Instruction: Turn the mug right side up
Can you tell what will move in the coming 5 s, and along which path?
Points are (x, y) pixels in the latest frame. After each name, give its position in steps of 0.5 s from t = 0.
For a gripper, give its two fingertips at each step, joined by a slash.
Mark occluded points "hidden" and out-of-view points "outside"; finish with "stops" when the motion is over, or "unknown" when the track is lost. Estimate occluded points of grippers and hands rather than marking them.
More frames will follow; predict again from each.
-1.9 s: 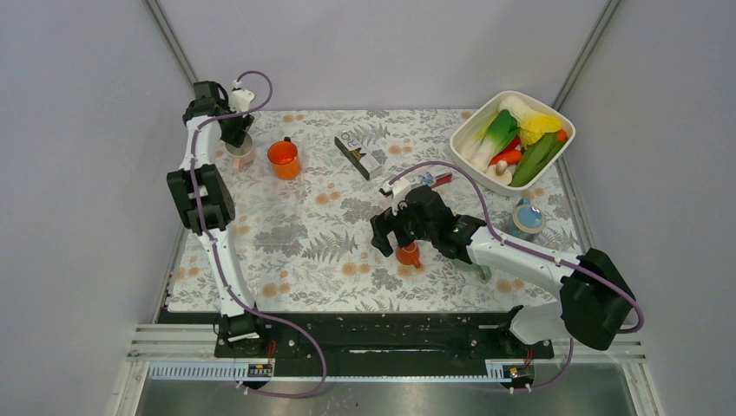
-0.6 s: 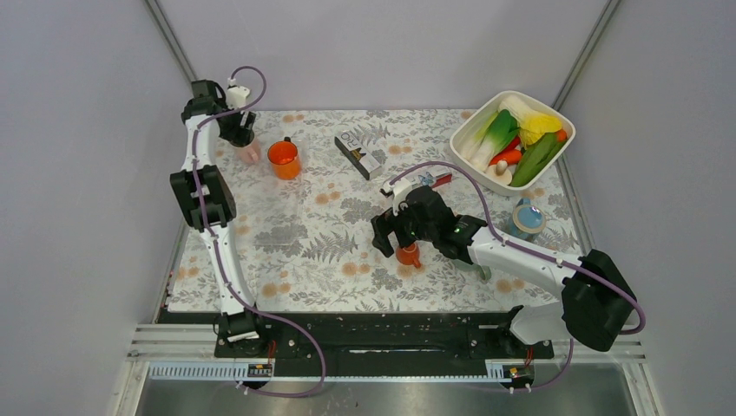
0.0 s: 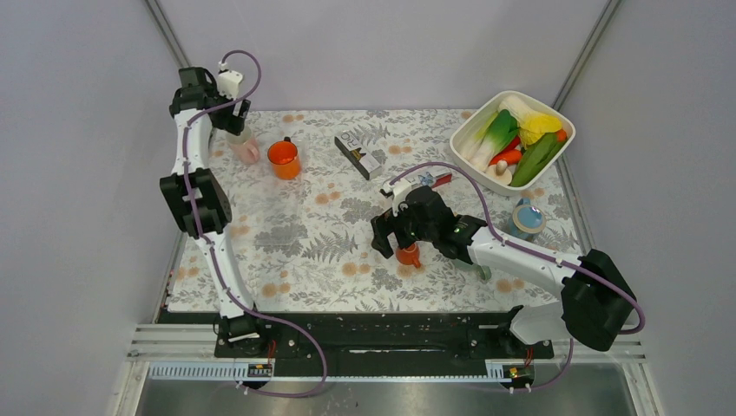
robot's left gripper: (219, 117)/(243, 127) (280, 126)/(293, 139) (273, 136)/(284, 148) (275, 139)/(275, 140) (262, 132)/(273, 141) (258, 123)/(278, 138) (256, 124)/(282, 143) (270, 179)/(293, 195) (278, 193)/(300, 208) (267, 197)/(291, 209) (268, 200)/(292, 212)
robot's right gripper: (373, 244)/(396, 226) (375, 247)/(398, 229) (376, 249)/(399, 230) (377, 248)/(400, 230) (377, 249)/(400, 231) (383, 247)/(407, 230) (423, 234)/(455, 221) (454, 242)/(487, 244) (422, 203)/(453, 188) (374, 187)/(392, 164) (393, 210)/(408, 189)

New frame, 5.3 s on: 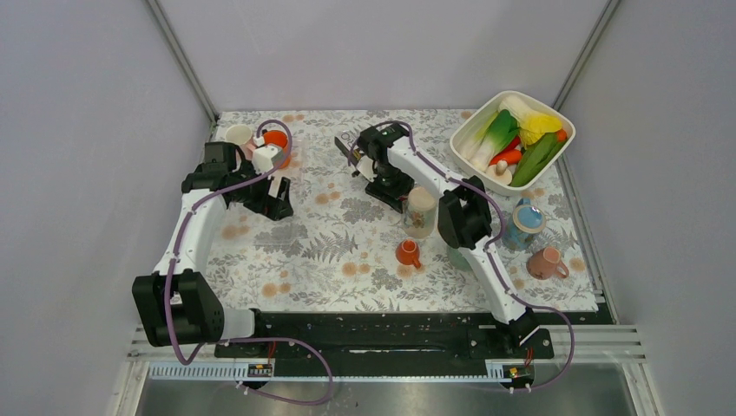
tall cream seahorse mug: (420, 213) (420, 213) (402, 194) (367, 198) (364, 190) (344, 175) (312, 169) (268, 172) (237, 174) stops
robot's left gripper: (269, 199)/(293, 212) (270, 201)/(294, 213) (300, 167)/(318, 183) (306, 152)/(321, 183) (326, 172)/(333, 204) (351, 199)/(352, 202) (270, 177)/(273, 178) (243, 177)/(246, 178) (241, 171)/(244, 172) (240, 176)/(243, 176) (233, 171)/(247, 174)
robot's right gripper: (400, 213)/(408, 200) (398, 210)/(401, 205) (385, 171)/(390, 166) (358, 176)/(361, 172) (359, 164)/(361, 161) (357, 160)/(365, 151) (377, 169)/(403, 156) (390, 188)/(417, 173) (394, 194)/(421, 177) stops

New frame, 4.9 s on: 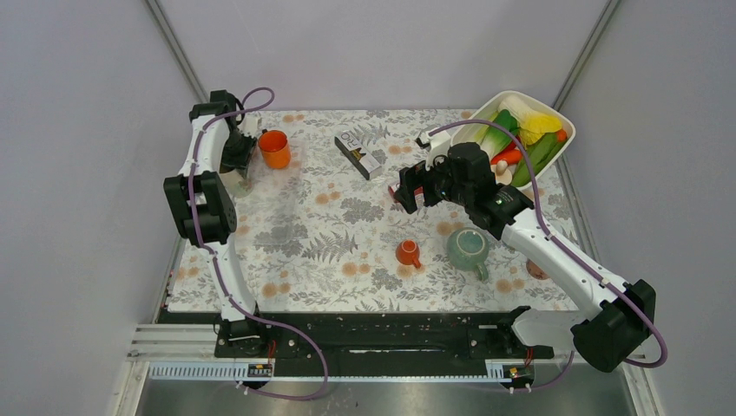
small orange cup: (408, 254) (408, 254) (408, 254) (408, 254) (404, 249) (384, 213) (364, 172) (362, 167) (341, 159) (293, 181) (278, 180)
robot's left gripper: (237, 175)/(245, 177) (228, 163)/(249, 168) (229, 160)/(254, 167) (242, 176)/(266, 184) (249, 176)/(273, 185) (278, 177)/(299, 189) (324, 170)/(336, 182) (355, 175)/(363, 180) (356, 169)/(357, 170) (293, 178)/(295, 178) (280, 178)/(282, 178)
robot's right gripper: (395, 194)/(422, 178) (398, 201)/(425, 184) (429, 230)/(460, 217) (414, 265)/(428, 258) (410, 259)/(411, 259) (387, 232)/(388, 231) (360, 190)/(360, 190) (358, 187)/(358, 187) (351, 192)/(363, 186) (364, 209)/(385, 203) (372, 213)/(395, 205)

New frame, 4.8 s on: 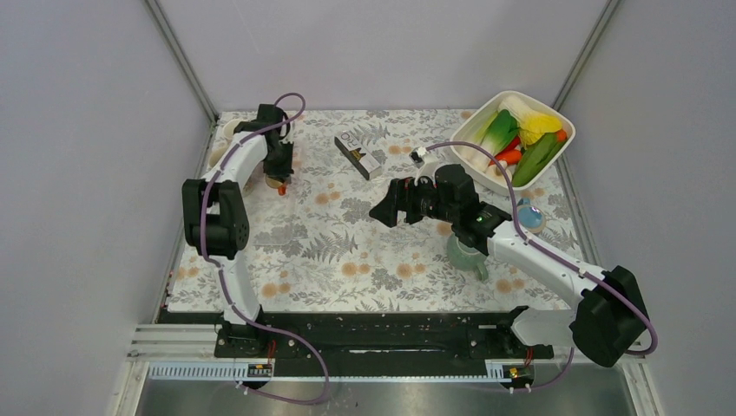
round green mug: (469, 251) (469, 251) (469, 251) (469, 251) (448, 248) (425, 245) (424, 245) (425, 241) (409, 221) (384, 191) (370, 177)
robot's left gripper: (287, 182)/(288, 182) (284, 186)/(286, 186) (282, 184)/(297, 182) (284, 173)/(304, 173) (293, 181)/(312, 188) (295, 183)/(313, 191) (297, 182)/(314, 191) (295, 181)/(313, 191) (295, 180)/(316, 192) (331, 183)/(344, 196) (353, 180)/(362, 189)
robot's right gripper: (370, 212)/(393, 204) (374, 215)/(398, 208) (400, 224)/(429, 214) (460, 228)/(496, 230) (449, 240)/(481, 245) (415, 251)/(446, 248) (420, 267)/(447, 255) (428, 269)/(443, 263) (423, 264)/(429, 262) (380, 215)/(384, 214) (365, 214)/(368, 213)

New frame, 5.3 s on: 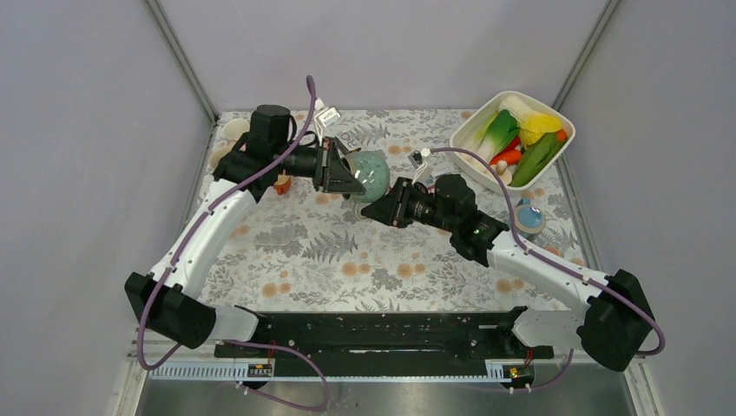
round green mug: (367, 177) (307, 194) (272, 214) stops
blue patterned mug: (524, 223) (524, 223) (524, 223) (524, 223) (523, 224) (521, 227) (507, 221) (460, 224) (415, 232) hidden hidden
robot's left gripper: (365, 188)/(365, 188) (317, 198)/(318, 198) (281, 203)/(282, 202) (288, 203)/(291, 201) (278, 198)/(298, 184) (280, 182)/(304, 179) (273, 189)/(299, 195) (271, 191)/(297, 199) stops
robot's right gripper: (361, 210)/(365, 210) (344, 211)/(365, 211) (350, 220)/(373, 218) (360, 223)/(385, 220) (407, 216)/(439, 211) (508, 207)/(543, 219) (512, 203)/(542, 216) (444, 217)/(472, 223) (401, 238)/(422, 212) (410, 260)/(388, 234) (400, 242)/(397, 238)

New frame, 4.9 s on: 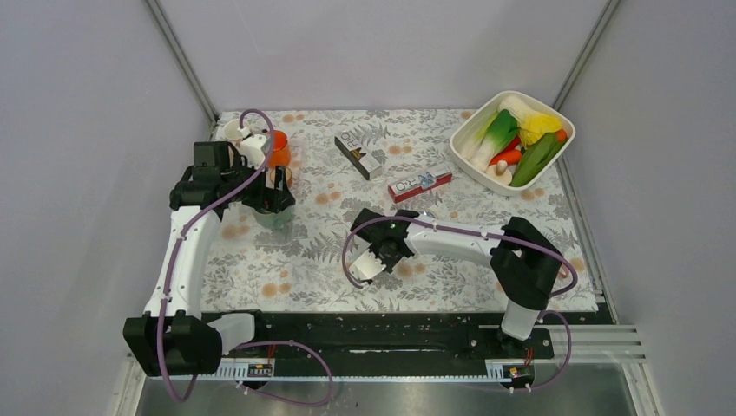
blue patterned mug: hidden hidden (375, 213) (374, 208) (356, 208) (288, 199) (248, 206) (221, 212) (221, 214) (225, 208) (228, 207)
robot's left gripper: (268, 192)/(294, 200) (280, 196)/(303, 202) (335, 195)/(347, 201) (358, 210)/(362, 218) (361, 218)/(362, 219) (290, 199)/(292, 198) (225, 195)/(226, 193) (220, 199)/(221, 197) (225, 200)/(226, 198) (222, 198)/(227, 184) (216, 190)/(225, 161)
robot's right gripper: (399, 242)/(396, 239) (380, 231)/(380, 223) (379, 201)/(384, 195) (378, 193)/(384, 187) (372, 200)/(390, 181) (376, 196)/(406, 174) (379, 200)/(409, 178) (387, 202)/(417, 183) (391, 201)/(423, 182) (407, 198)/(441, 183) (519, 193)/(551, 212)

